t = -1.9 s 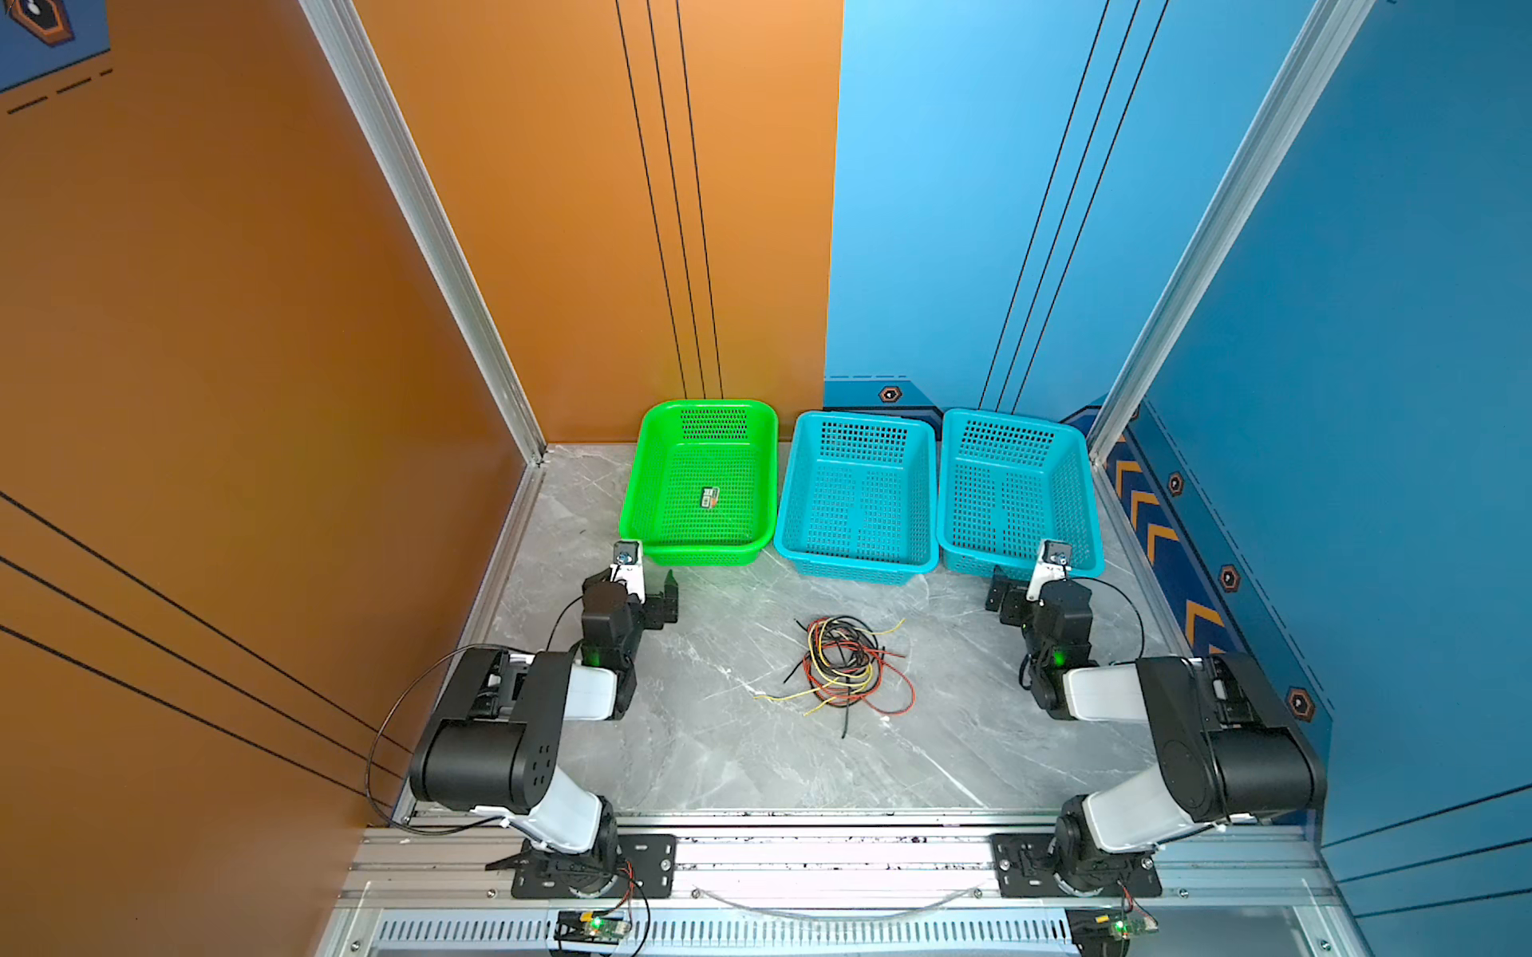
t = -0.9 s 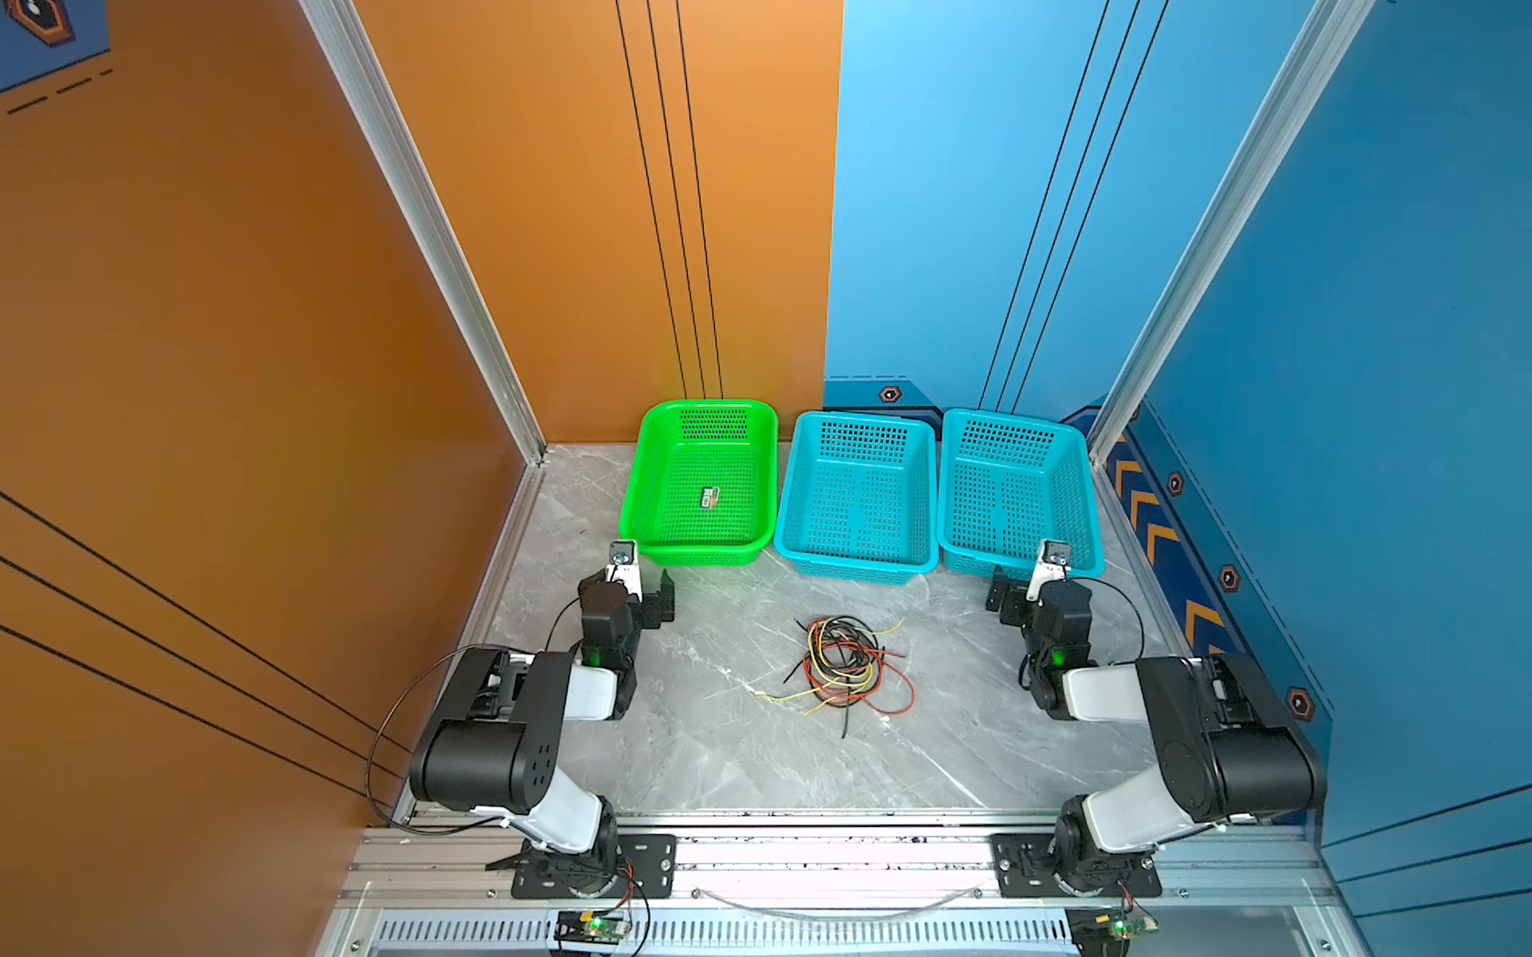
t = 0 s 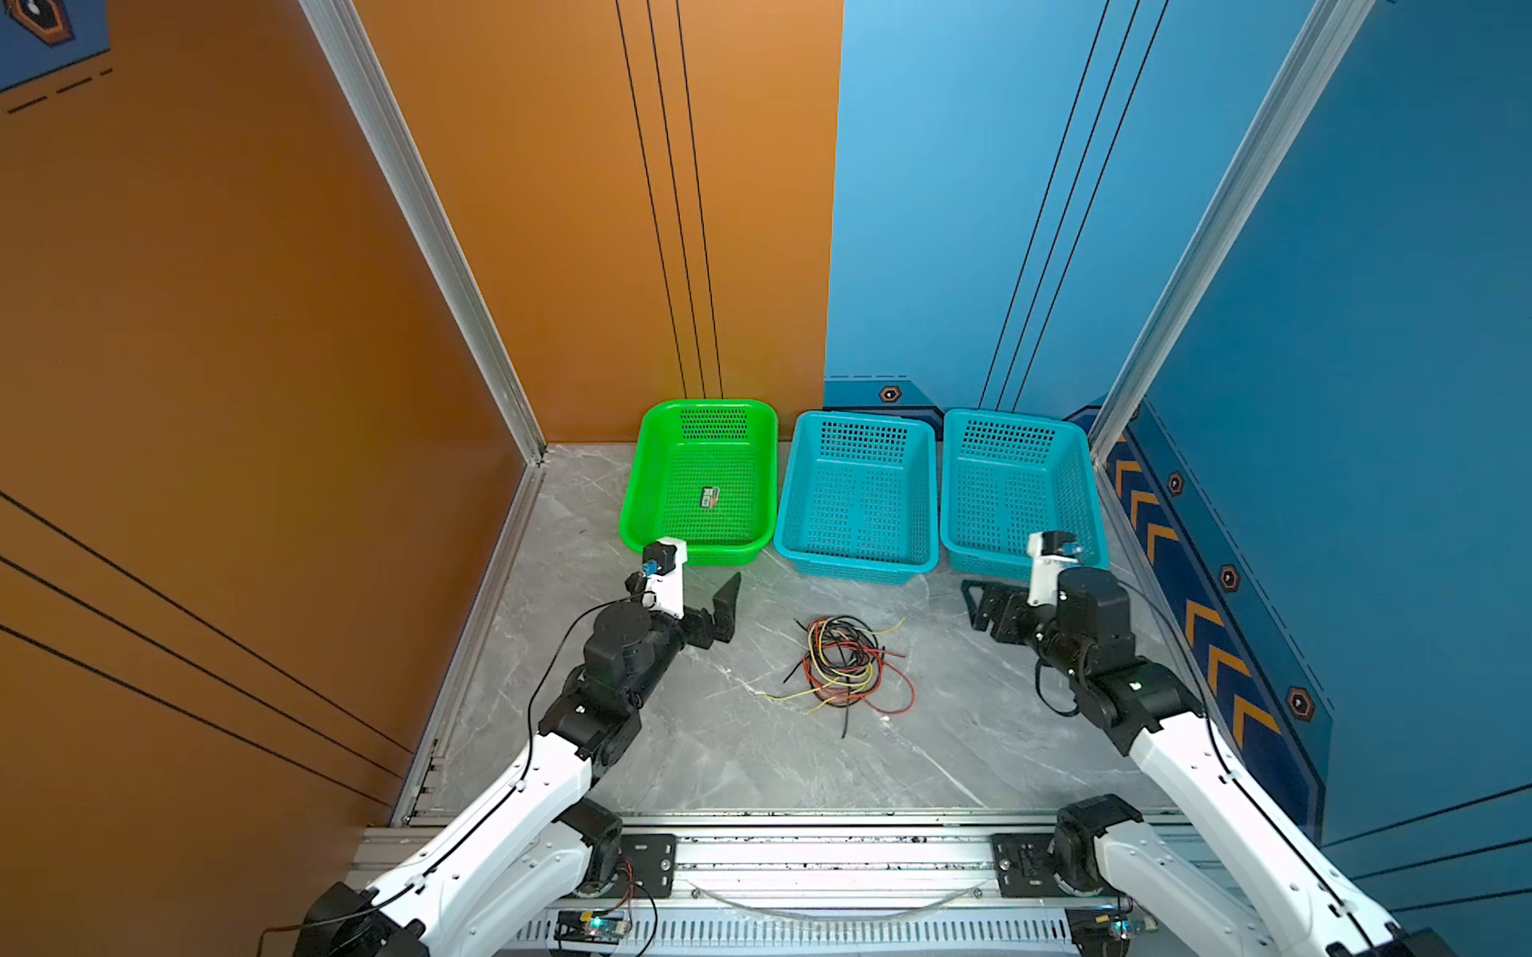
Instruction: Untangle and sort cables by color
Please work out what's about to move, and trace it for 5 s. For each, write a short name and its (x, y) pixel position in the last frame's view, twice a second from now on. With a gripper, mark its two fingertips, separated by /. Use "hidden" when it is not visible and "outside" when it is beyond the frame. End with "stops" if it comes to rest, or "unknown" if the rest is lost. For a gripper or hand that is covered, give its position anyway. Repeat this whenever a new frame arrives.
yellow cable: (838, 663) (838, 663) (838, 663) (839, 667) (844, 669) (856, 652) (896, 609) (965, 550) (1041, 486) (1000, 435) (967, 403)
red cable: (855, 672) (855, 672) (855, 672) (855, 674) (856, 676) (857, 681) (851, 682) (847, 679) (843, 675) (831, 690) (828, 694)
robot's left gripper: (681, 562)/(739, 578) (754, 609)/(805, 639) (792, 619)/(840, 655) (808, 604)/(857, 636) (808, 618)/(855, 649) (800, 631)/(848, 659) (810, 625)/(859, 652) (809, 629)/(857, 657) (808, 629)/(856, 657) (796, 637)/(843, 669) (772, 621)/(818, 655)
robot's right gripper: (963, 587)/(1012, 594) (889, 635)/(918, 636) (887, 621)/(897, 622) (888, 618)/(890, 618) (902, 616)/(903, 615) (930, 563)/(932, 563) (1010, 493)/(1012, 493) (1091, 402)/(1093, 402) (1243, 317)/(1245, 318) (1179, 301)/(1181, 301) (1110, 268)/(1112, 269)

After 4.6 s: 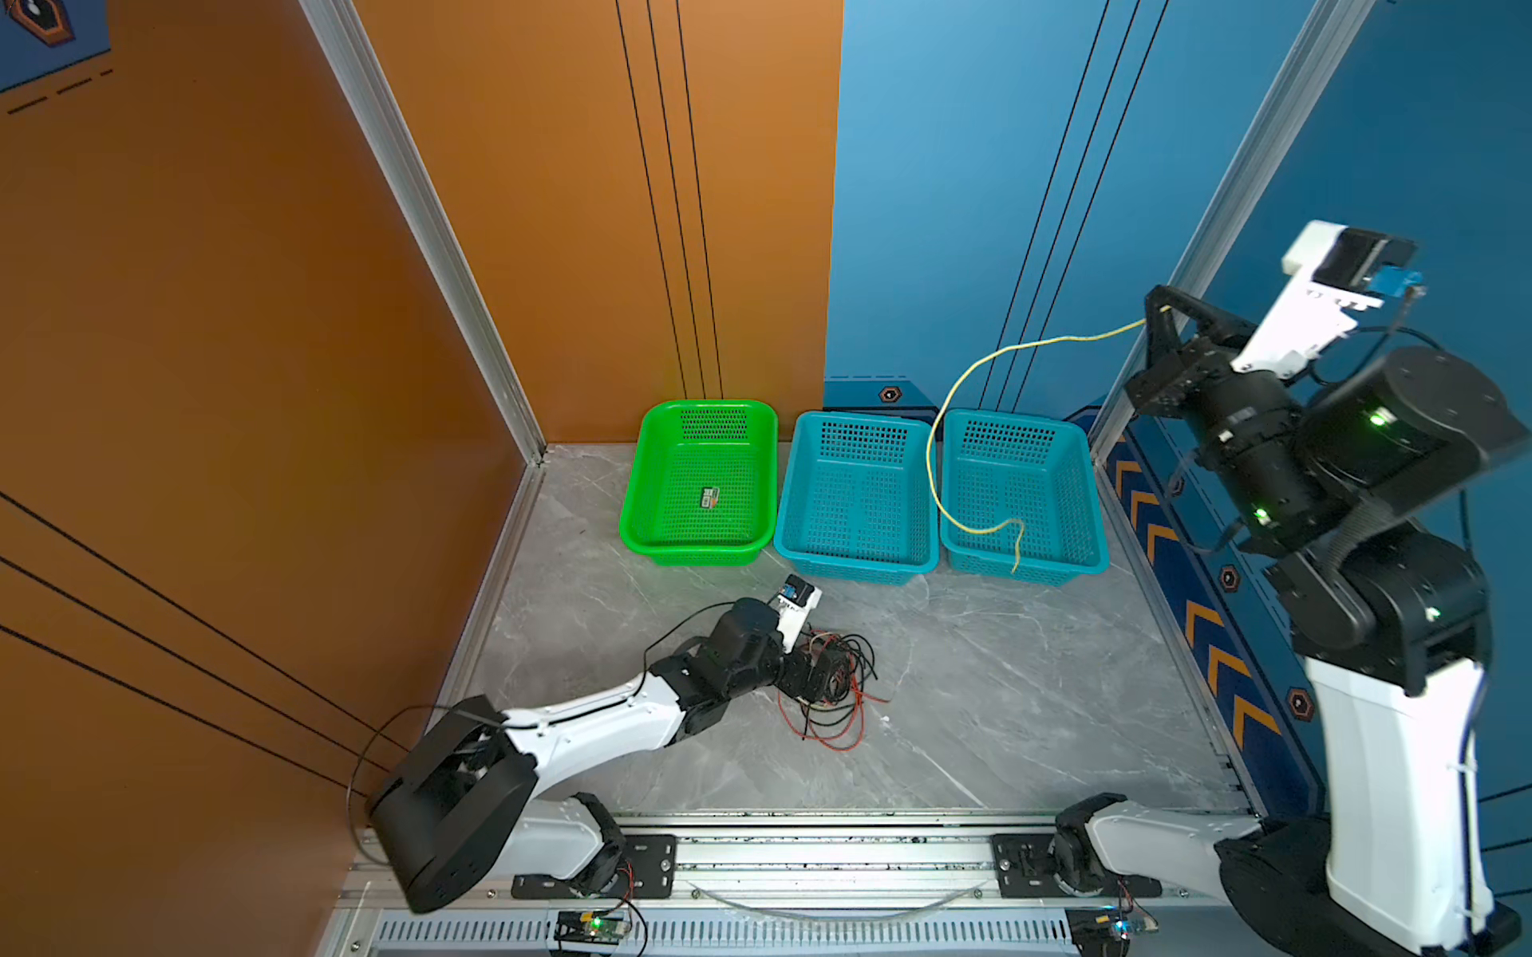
yellow cable: (986, 426) (962, 397) (969, 450) (992, 478) (982, 472) (893, 418) (836, 416) (847, 458) (852, 483) (862, 481) (865, 481)
robot's left gripper: (795, 624)/(842, 656) (765, 628)/(811, 661) (759, 631)/(805, 665) (756, 631)/(803, 663) (757, 632)/(803, 664) (757, 632)/(804, 663) (748, 634)/(795, 666) (746, 636)/(794, 668) (746, 640)/(794, 670) (752, 636)/(799, 665) (774, 626)/(820, 656)
robot's right gripper: (1149, 292)/(1152, 292) (1107, 276)/(1108, 277) (1079, 390)/(1081, 391) (1068, 505)/(1070, 505) (1081, 468)/(1082, 469) (995, 277)/(997, 277) (901, 298)/(903, 298) (906, 380)/(908, 380) (901, 490)/(905, 490) (902, 460)/(938, 459) (882, 621)/(910, 609)

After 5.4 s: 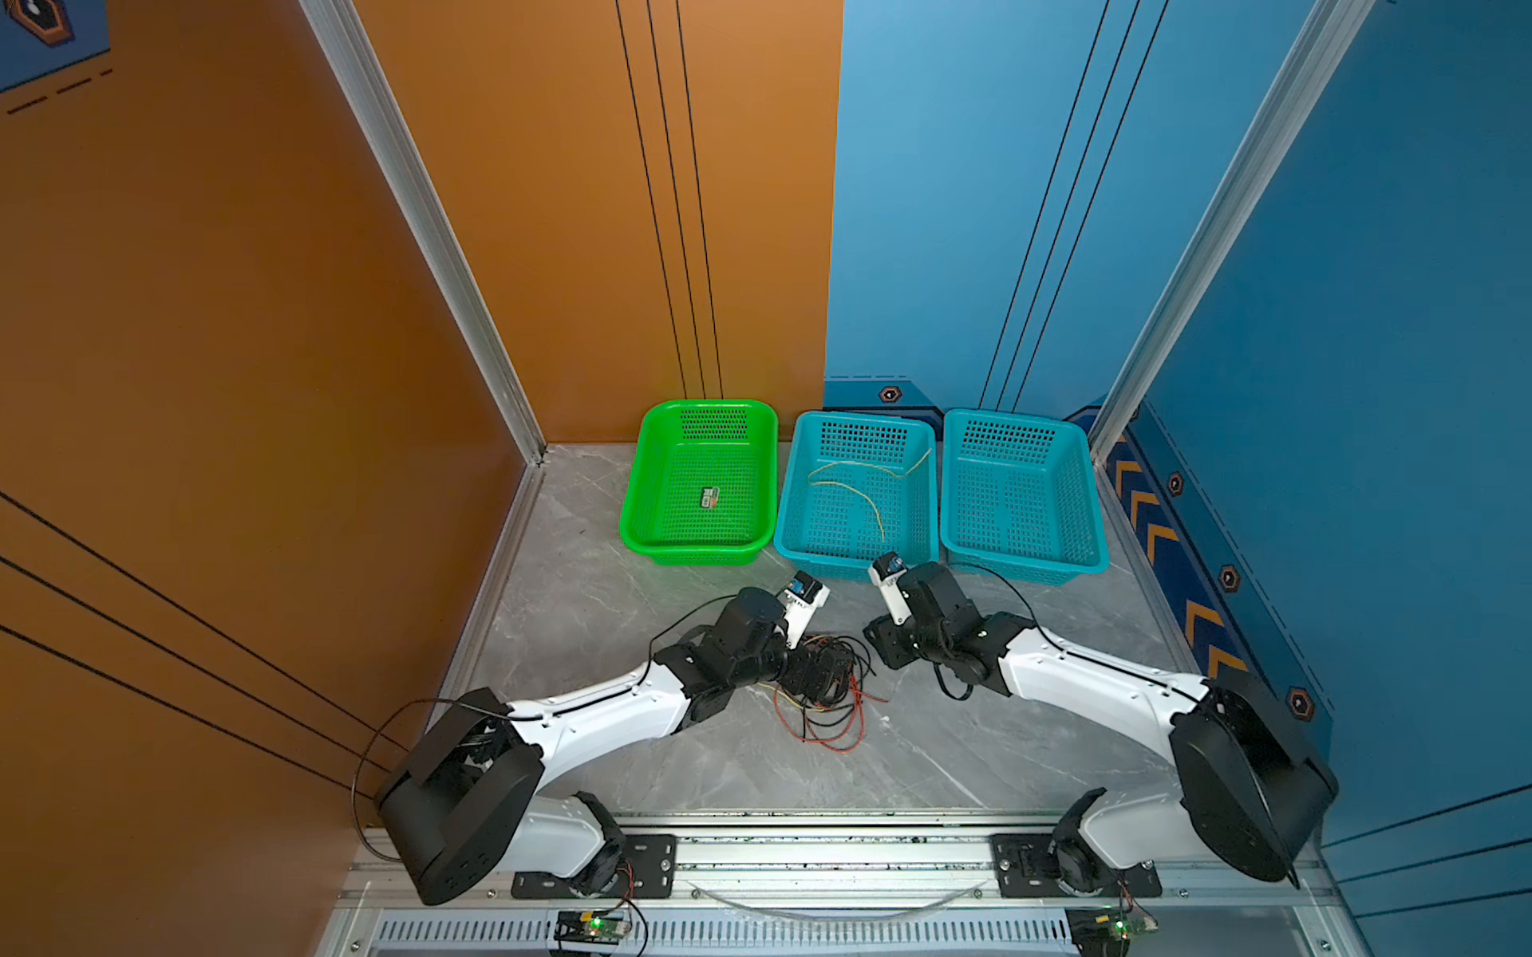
robot's left gripper: (804, 627)/(849, 661) (797, 634)/(841, 668) (782, 644)/(827, 675) (781, 647)/(826, 677) (779, 647)/(824, 677) (778, 649)/(822, 678) (788, 638)/(832, 667) stops
robot's right gripper: (867, 632)/(891, 621) (856, 641)/(878, 629) (858, 638)/(879, 626) (845, 658)/(862, 646) (853, 660)/(854, 659) (880, 643)/(881, 642) (931, 574)/(933, 573) (898, 615)/(924, 601) (870, 652)/(893, 639) (860, 665)/(874, 656) (872, 663)/(872, 663)

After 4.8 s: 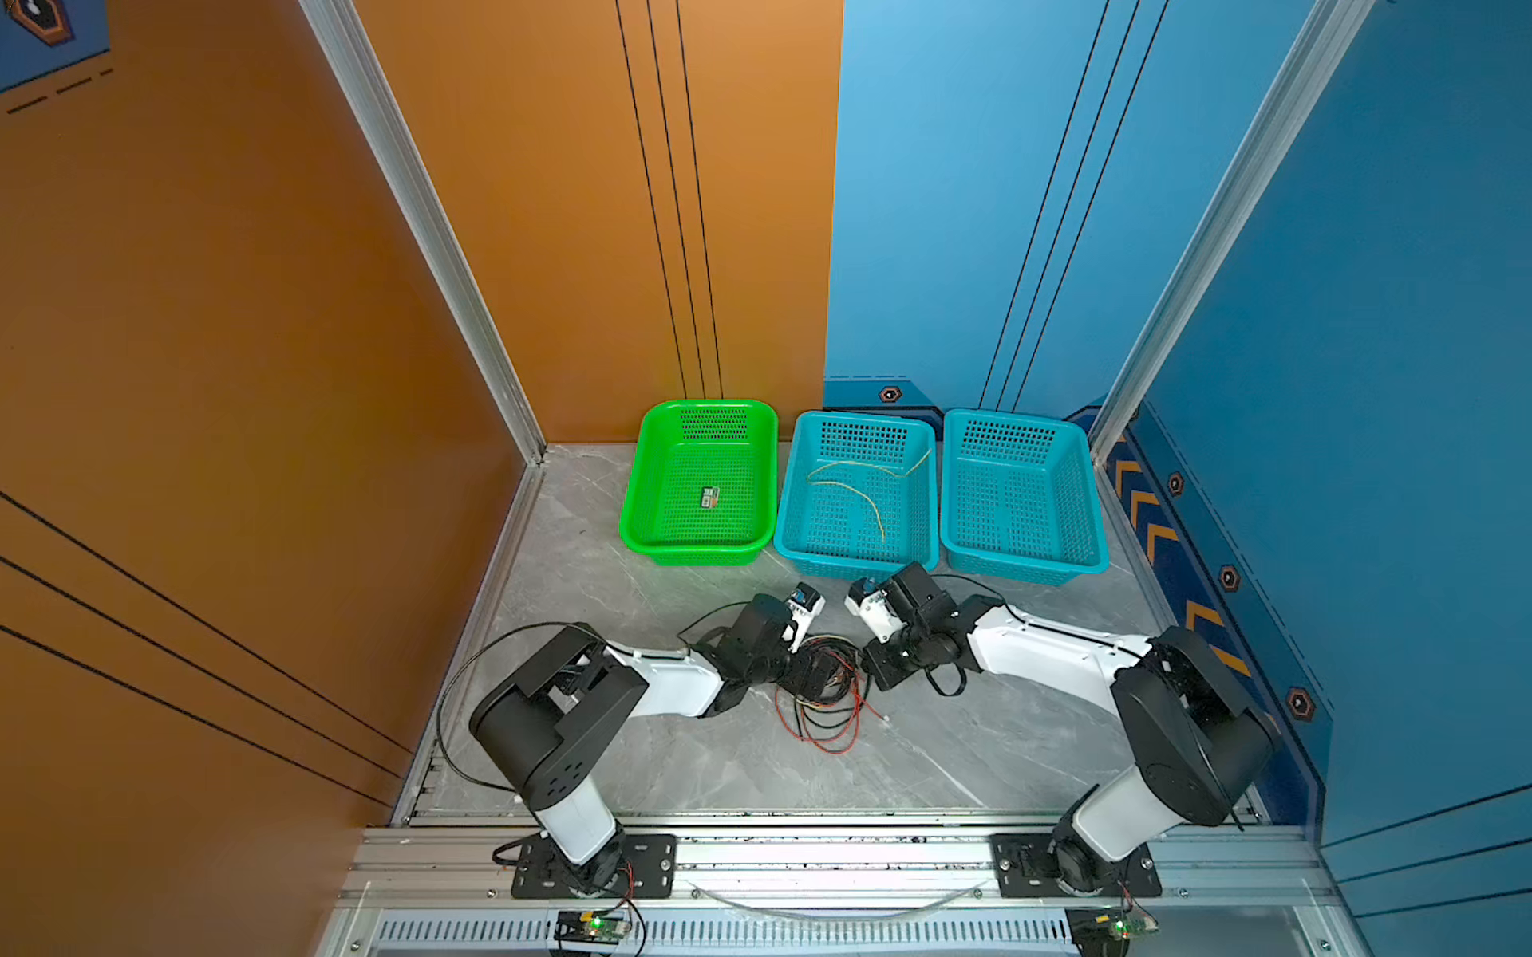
short black cable: (838, 670) (847, 657) (882, 606) (1009, 512) (1071, 432) (1028, 442) (982, 507) (989, 510) stops
robot's left gripper: (794, 638)/(838, 667) (792, 636)/(836, 665) (799, 630)/(843, 661) (802, 630)/(846, 661) (807, 632)/(850, 665) (811, 651)/(851, 687) (811, 649)/(850, 687) (785, 627)/(829, 665) (731, 635)/(775, 648) (736, 641)/(772, 645) (748, 638)/(770, 640)
robot's right gripper: (866, 667)/(867, 666) (887, 628)/(888, 627) (928, 564)/(929, 563) (1065, 458)/(1067, 458) (1141, 370)/(1143, 370) (1087, 381)/(1089, 381) (1030, 462)/(1032, 463) (991, 489)/(1022, 498) (895, 564)/(926, 555) (863, 653)/(893, 638) (861, 664)/(891, 650)

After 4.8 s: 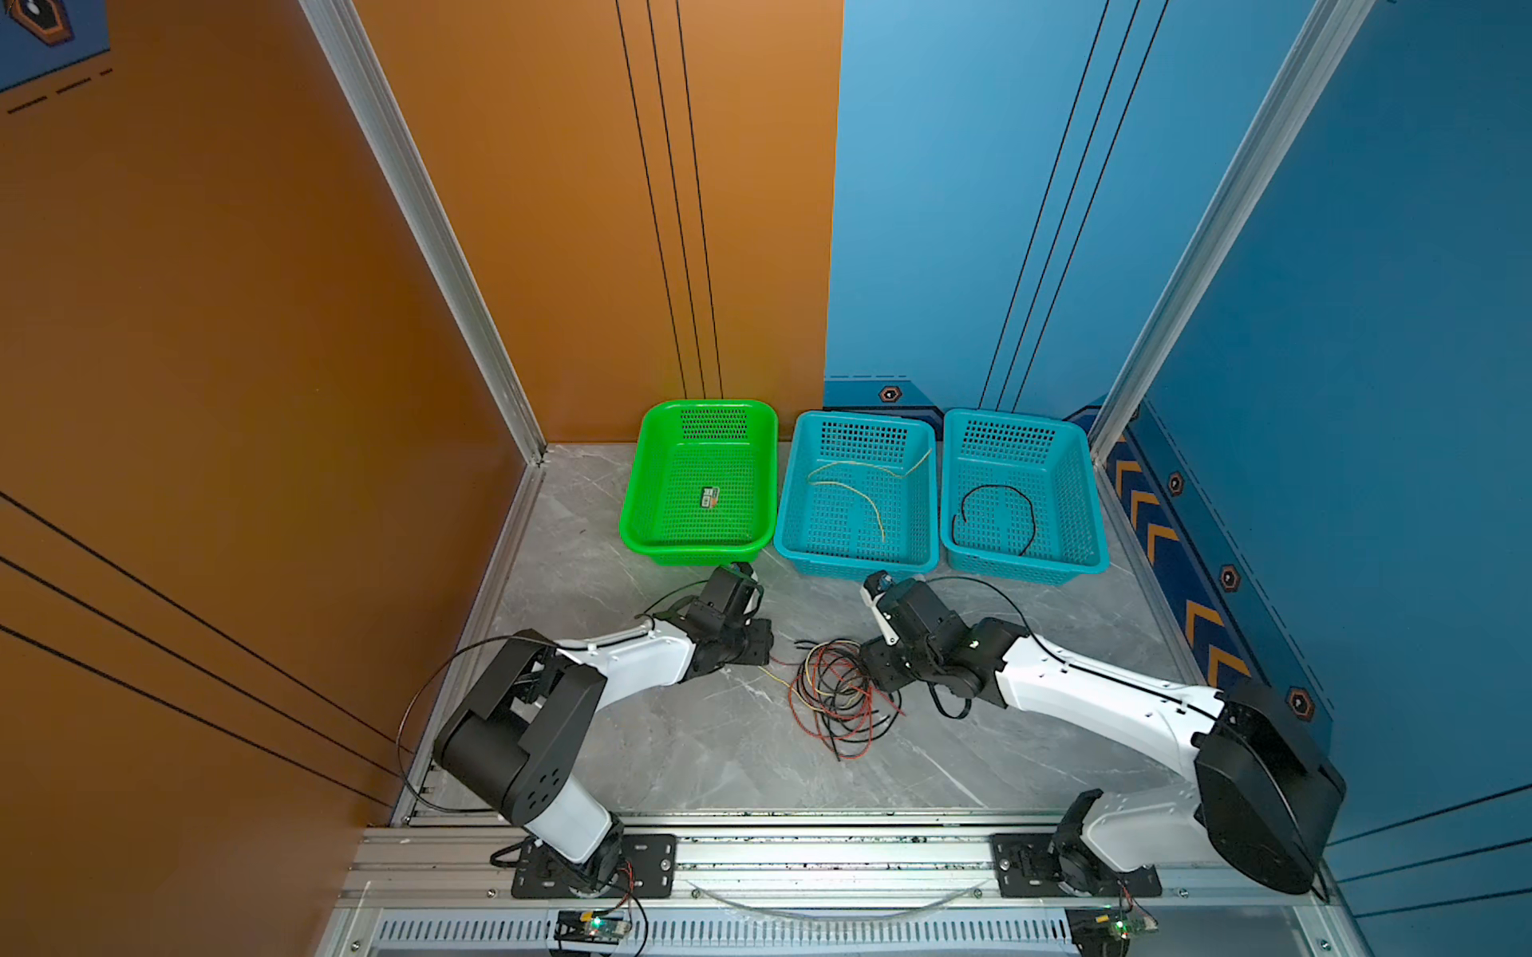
red cable: (838, 699) (835, 699) (833, 699) (833, 693) (823, 669) (810, 643) (795, 619) (781, 595) (774, 585) (789, 586) (798, 589)
black and yellow cable tangle: (847, 694) (845, 694) (845, 694) (845, 690) (844, 684) (840, 682) (840, 682) (842, 682) (843, 682) (850, 657) (848, 650)
robot's left gripper: (744, 640)/(772, 641) (761, 636)/(766, 637) (772, 642)/(773, 642) (779, 623)/(781, 623) (743, 556)/(744, 557) (703, 493)/(705, 493) (656, 412)/(658, 412) (627, 364)/(629, 364) (606, 326)/(608, 327) (622, 353)/(624, 353) (693, 392)/(695, 392)
robot's right gripper: (862, 660)/(892, 646) (861, 671)/(890, 657) (855, 678)/(884, 664) (852, 673)/(881, 660) (853, 663)/(882, 652) (855, 666)/(885, 656) (858, 668)/(888, 658) (853, 662)/(887, 651) (853, 662)/(892, 650) (889, 625)/(939, 609) (859, 609)/(900, 578)

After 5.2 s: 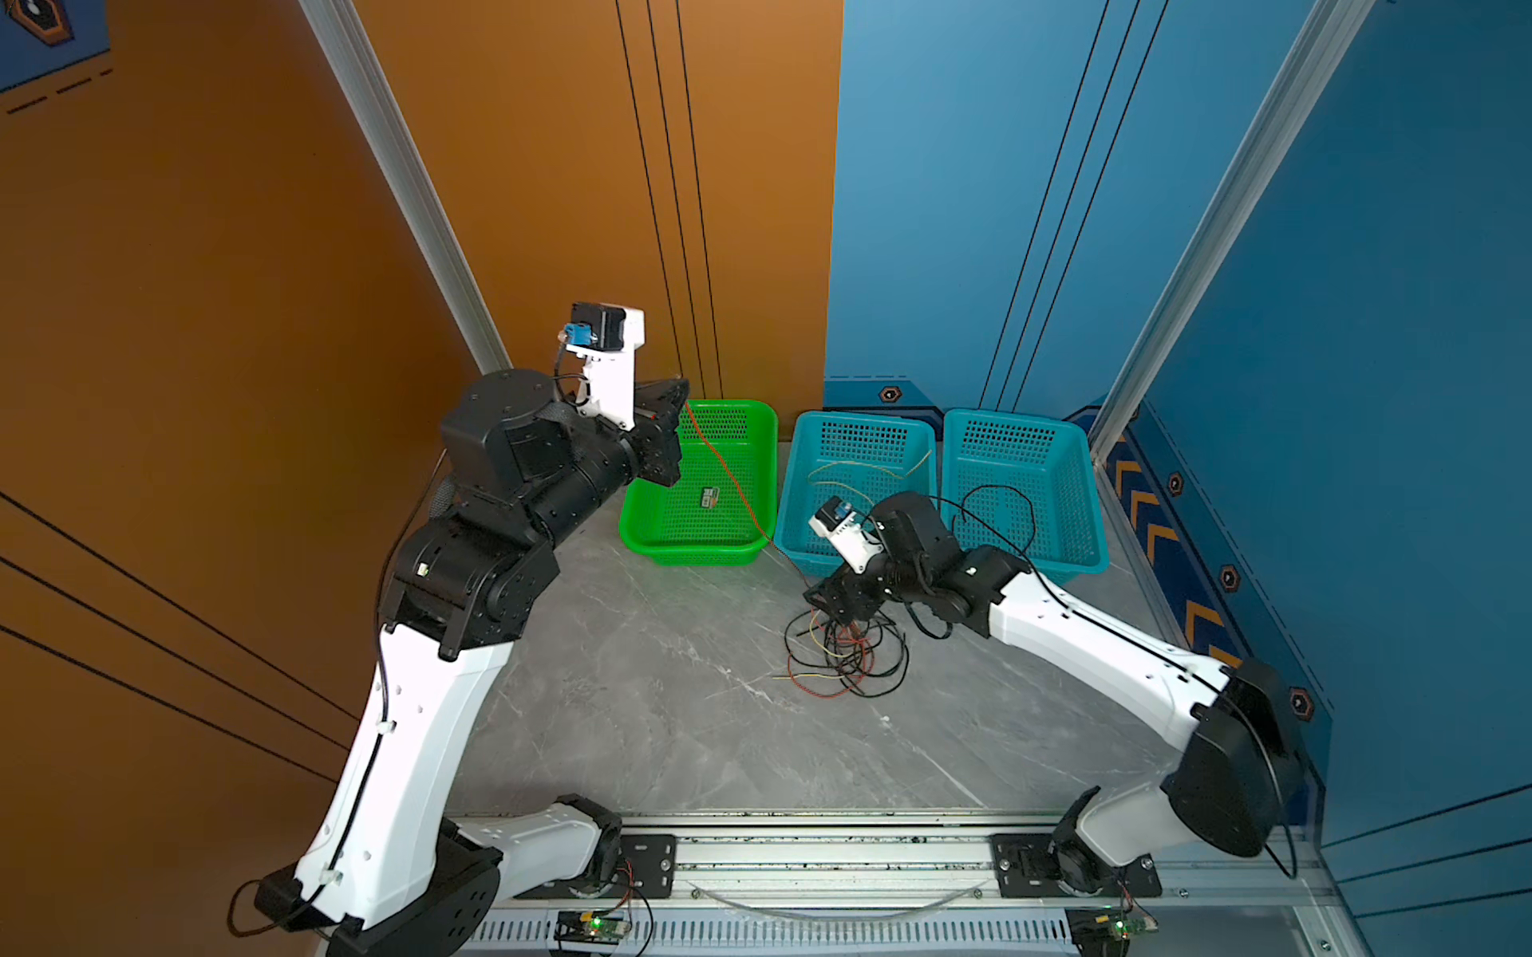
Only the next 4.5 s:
red cable: (800, 591) (784, 606) (768, 620) (768, 620) (773, 617) (838, 536) (840, 529) (840, 531) (838, 536) (813, 567)
black and yellow cable tangle: (845, 651) (833, 662) (823, 672) (823, 672) (823, 670) (823, 624) (821, 628) (812, 646) (805, 644) (789, 635)
robot's left gripper: (685, 384)/(686, 385) (675, 385)/(677, 385) (676, 387)/(677, 387) (671, 386)/(673, 387) (653, 414)/(679, 421) (721, 521)/(778, 543) (777, 551)/(822, 583) (794, 535)/(821, 554) (808, 547)/(809, 548) (792, 540)/(793, 541)
robot's right gripper: (807, 595)/(841, 558) (757, 590)/(783, 553) (753, 605)/(774, 568) (722, 614)/(733, 591) (745, 569)/(746, 568) (794, 508)/(795, 507) (802, 512)/(803, 511) (800, 518)/(801, 517) (809, 535)/(818, 529) (840, 617)/(875, 598)

